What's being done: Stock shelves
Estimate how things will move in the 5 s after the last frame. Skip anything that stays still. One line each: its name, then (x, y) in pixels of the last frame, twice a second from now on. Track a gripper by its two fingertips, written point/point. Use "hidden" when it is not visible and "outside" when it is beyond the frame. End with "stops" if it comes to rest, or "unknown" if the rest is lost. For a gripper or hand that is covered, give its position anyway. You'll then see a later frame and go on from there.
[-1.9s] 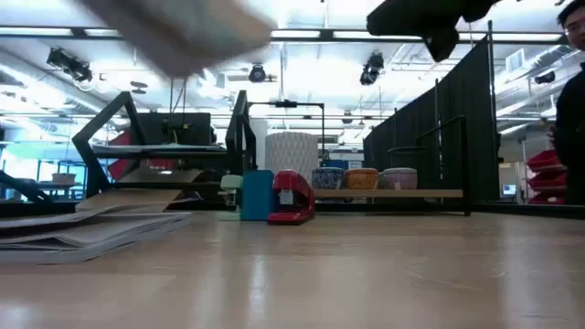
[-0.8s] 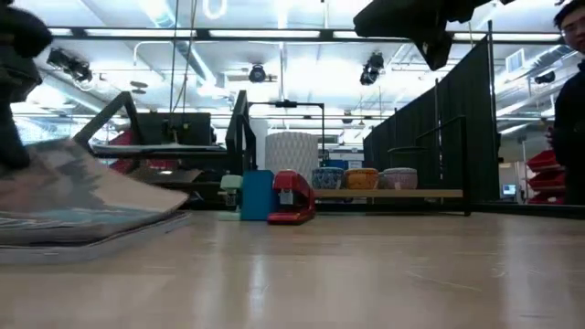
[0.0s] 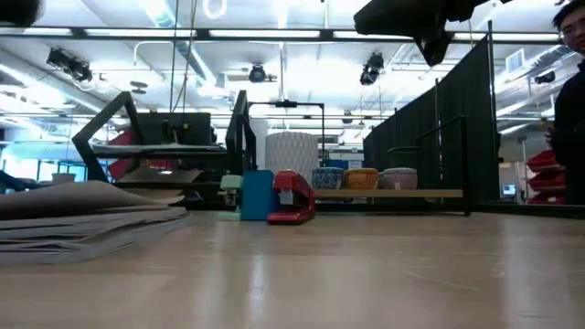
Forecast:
Yellowstone notebook: (159, 149) (159, 149) (159, 149) (159, 149) (161, 146) (163, 143) (187, 94) (204, 44) (165, 70) (96, 142) (90, 131)
left gripper: outside (206, 79)/(194, 66) (203, 126)/(197, 121) (190, 151)/(183, 154) (188, 150)/(182, 153) (186, 149)/(181, 153) (204, 83)/(199, 86) outside outside (80, 82)/(73, 89) (49, 33)/(3, 41)
right gripper: (356, 27)/(431, 67) (355, 26)/(429, 64) (355, 25)/(428, 62) (353, 20)/(427, 60) (352, 16)/(426, 58) (351, 13)/(425, 57) (351, 11)/(424, 54) (359, 4)/(426, 47) (375, 0)/(425, 42) (395, 1)/(422, 41) (358, 0)/(410, 46)

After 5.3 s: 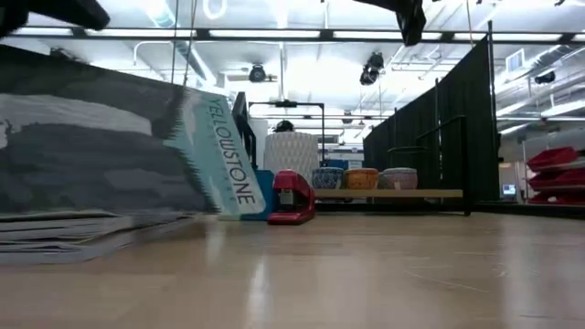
Yellowstone notebook: (96, 137) (96, 137) (94, 150) (91, 171) (91, 172) (90, 185) (83, 201) stops
left gripper: (108, 24)/(5, 38) (119, 50)/(128, 31) (145, 112)/(165, 104) (147, 125)/(155, 121) (109, 106)/(116, 103) (66, 166)/(73, 164) (61, 193)/(68, 191) (84, 166)/(90, 163) outside outside outside
right gripper: (355, 0)/(408, 47) (347, 0)/(408, 48) (369, 0)/(406, 46) (373, 0)/(406, 45) (374, 0)/(406, 45) (374, 0)/(405, 46) (367, 0)/(404, 47) (336, 16)/(388, 61) (281, 65)/(343, 92) (262, 77)/(307, 101) (252, 79)/(274, 105)

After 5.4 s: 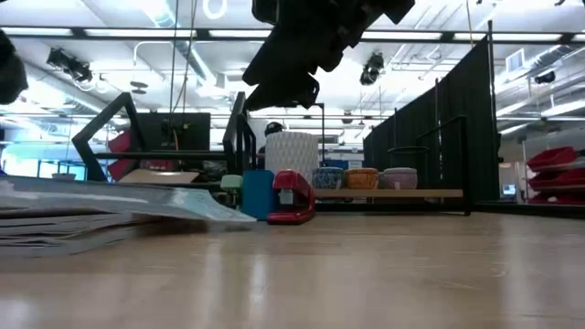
Yellowstone notebook: (82, 198) (95, 190) (114, 160) (137, 41) (169, 23) (278, 124) (286, 130) (270, 99) (185, 44) (138, 69) (104, 116)
left gripper: outside (56, 177)/(44, 183) (108, 102)/(99, 108) outside outside outside (288, 49)/(266, 52) (284, 55)/(271, 57) outside outside outside
right gripper: (244, 80)/(247, 109) (244, 76)/(247, 103) (244, 57)/(245, 71) (219, 27)/(222, 37) (226, 31)/(229, 39) (338, 95)/(344, 102) (351, 100)/(357, 107) (363, 84)/(373, 95) (384, 56)/(389, 63) (377, 45)/(395, 51) (362, 39)/(399, 45)

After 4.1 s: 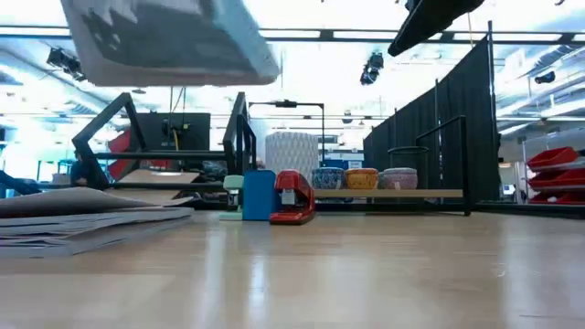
tan illustrated notebook: (64, 204) (64, 209) (64, 214) (64, 219) (64, 214) (64, 209) stops
Yellowstone notebook: (165, 32) (131, 79) (98, 125) (64, 172) (64, 184) (64, 194) (64, 194) (64, 195) (61, 192) (62, 192) (67, 193)
left gripper: outside outside outside (71, 152)/(62, 159) (46, 156)/(30, 165) (26, 159)/(4, 170) outside outside outside outside outside
right gripper: (388, 50)/(392, 56) (374, 44)/(396, 50) (359, 38)/(399, 44) (345, 32)/(403, 37) (340, 19)/(399, 31) (318, 27)/(370, 42) (227, 113)/(247, 124) (191, 183)/(201, 191) (188, 195)/(196, 201) (186, 180)/(194, 187) (195, 159)/(204, 168)

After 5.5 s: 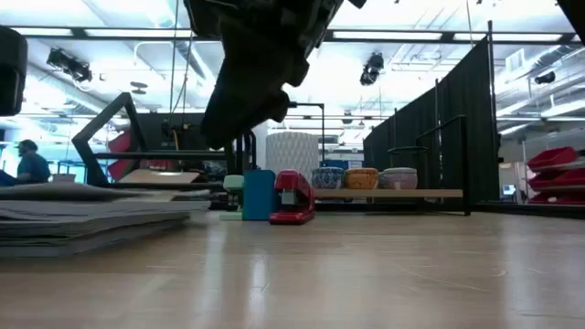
Yellowstone notebook: (71, 194) (71, 191) (71, 190) (71, 190) (71, 190) (71, 190) (71, 190) (71, 190) (68, 190) (61, 190) (57, 190)
Acadia notebook: (144, 190) (144, 190) (144, 190) (144, 190) (144, 190) (144, 190) (145, 192) (147, 196) (150, 202) (155, 206) (157, 206)
stack of notebooks: (68, 233) (68, 233) (68, 233) (68, 233) (68, 233) (68, 233) (68, 233) (68, 233) (67, 236) (65, 243) (64, 248)
black tiered paper tray: (165, 154) (165, 154) (165, 154) (165, 154) (165, 154) (165, 154) (164, 154) (162, 153) (156, 150) (150, 148) (151, 148)
left gripper: outside outside outside (154, 158)/(136, 164) (165, 186)/(151, 187) (175, 190)/(137, 190) (173, 189)/(133, 191) (171, 190)/(144, 193) (163, 197)/(149, 198) (154, 188)/(146, 189) (160, 178)/(153, 178)
right gripper: (203, 137)/(214, 149) (187, 167)/(197, 177) (227, 136)/(236, 143) (290, 76)/(297, 82) (310, 52)/(317, 59) (308, 58)/(315, 65) (307, 55)/(314, 62) stops

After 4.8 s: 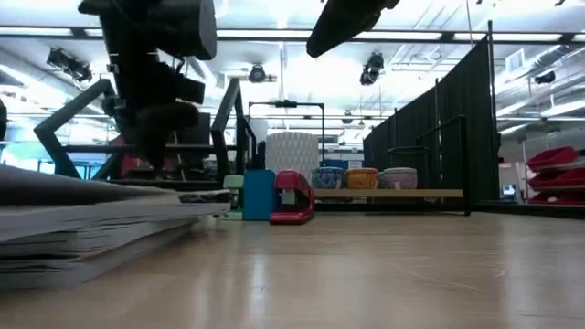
Acadia notebook: (157, 206) (157, 206) (157, 206) (160, 211) (172, 213) (174, 213) (178, 205) (193, 161) (204, 83) (274, 34) (323, 3)
stack of notebooks: (64, 248) (64, 248) (64, 248) (60, 261) stops
red stapler: (292, 197) (292, 197) (292, 197) (292, 197) (292, 197) (294, 197) (300, 197) (302, 197) stops
mint green stapler: (233, 197) (233, 197) (233, 197) (233, 197) (233, 197) (234, 197) (238, 197) (239, 195) (239, 186) (236, 192) (235, 196)
left gripper: (162, 170)/(155, 170) (157, 190)/(149, 190) (143, 201)/(133, 201) (147, 197)/(138, 197) (161, 174)/(153, 174) (129, 201)/(120, 201) (138, 197)/(129, 197) (133, 175)/(125, 175) outside outside outside
right gripper: (307, 51)/(314, 58) (305, 53)/(313, 60) (307, 51)/(314, 58) (303, 56)/(310, 64) (276, 99)/(286, 114) (231, 186)/(249, 230) (228, 184)/(222, 220) (239, 151)/(241, 160) (238, 55)/(242, 63) outside outside

